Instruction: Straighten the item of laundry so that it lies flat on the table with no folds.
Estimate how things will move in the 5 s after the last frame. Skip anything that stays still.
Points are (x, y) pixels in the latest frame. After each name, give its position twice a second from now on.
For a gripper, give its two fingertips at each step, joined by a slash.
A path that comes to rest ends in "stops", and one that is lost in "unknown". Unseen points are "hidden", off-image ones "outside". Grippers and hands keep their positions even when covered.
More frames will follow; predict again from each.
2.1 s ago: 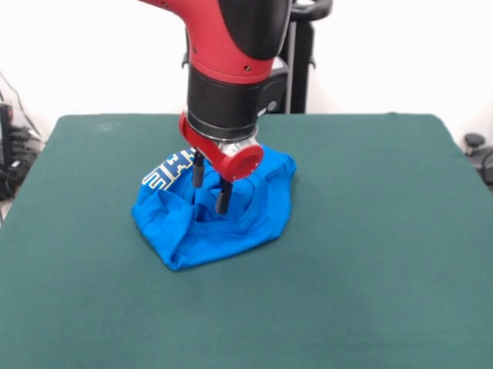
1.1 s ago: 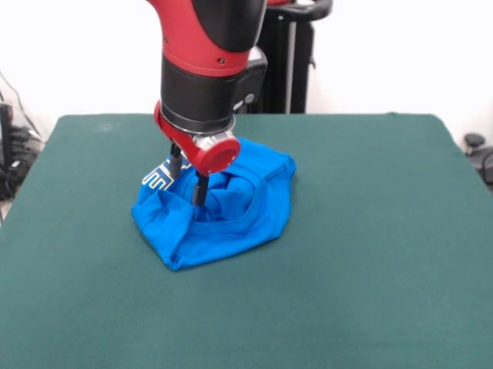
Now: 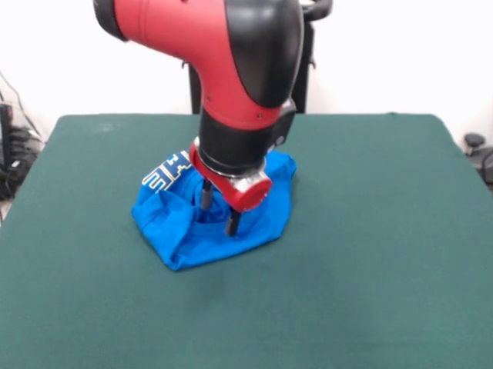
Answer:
blue printed T-shirt: (216, 204) (215, 204) (215, 204) (215, 204) (215, 203) (216, 199) (224, 190) (238, 184) (257, 177) (261, 138) (191, 99)
gripper: (224, 231)/(206, 210) (228, 253)/(211, 234) (228, 254)/(211, 234) (221, 247)/(219, 244) (220, 246)/(220, 246) (222, 241)/(222, 241) (235, 201)/(235, 201) (251, 161)/(251, 161) (264, 87)/(264, 87) outside outside

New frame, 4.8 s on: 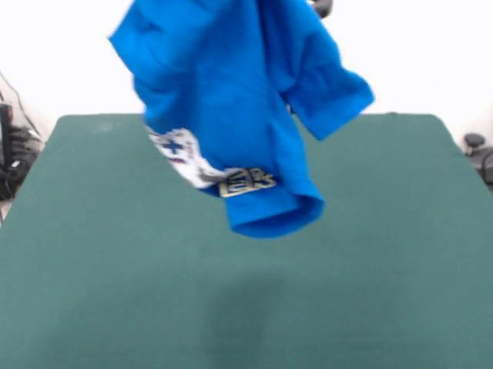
blue printed T-shirt: (239, 94) (121, 108) (38, 131) (41, 169) (53, 194) (79, 201) (109, 211) (154, 215) (222, 218) (289, 229) (289, 229)
gripper: outside outside outside outside (84, 93)/(84, 93) (163, 126)/(163, 126) (214, 167)/(214, 167) (274, 200)/(274, 200) (343, 205)/(343, 205) (443, 208)/(424, 202) (376, 205)/(348, 190)

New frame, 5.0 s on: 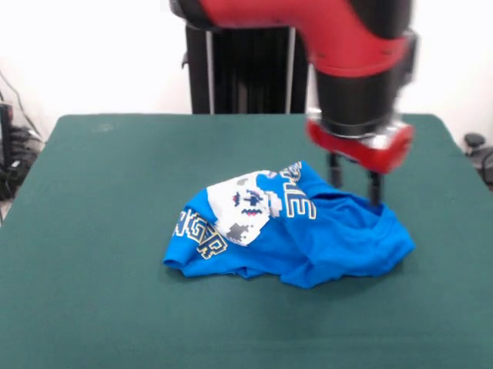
gripper: (376, 205)/(348, 190) (247, 197)/(227, 179) (190, 196)/(172, 176) (130, 228)/(115, 207) (102, 251)/(90, 230) (123, 267)/(108, 244) (154, 279)/(135, 255) (170, 296)/(151, 272) (201, 281)/(184, 259) (231, 278)/(214, 257) (232, 280)/(215, 258)

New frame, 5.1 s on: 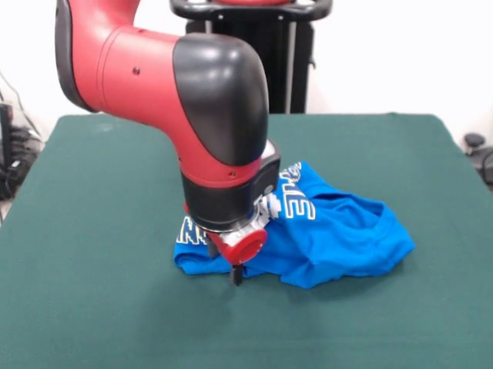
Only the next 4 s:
blue printed T-shirt: (292, 229) (292, 230) (292, 230) (288, 231) (273, 235) (251, 251) (236, 269) (227, 281) (223, 284)
gripper: (232, 281)/(215, 259) (232, 286)/(215, 265) (231, 285)/(215, 263) (216, 271)/(216, 271) (176, 255)/(176, 255) (142, 271)/(142, 271) (131, 318)/(131, 318) outside (146, 360)/(125, 330)

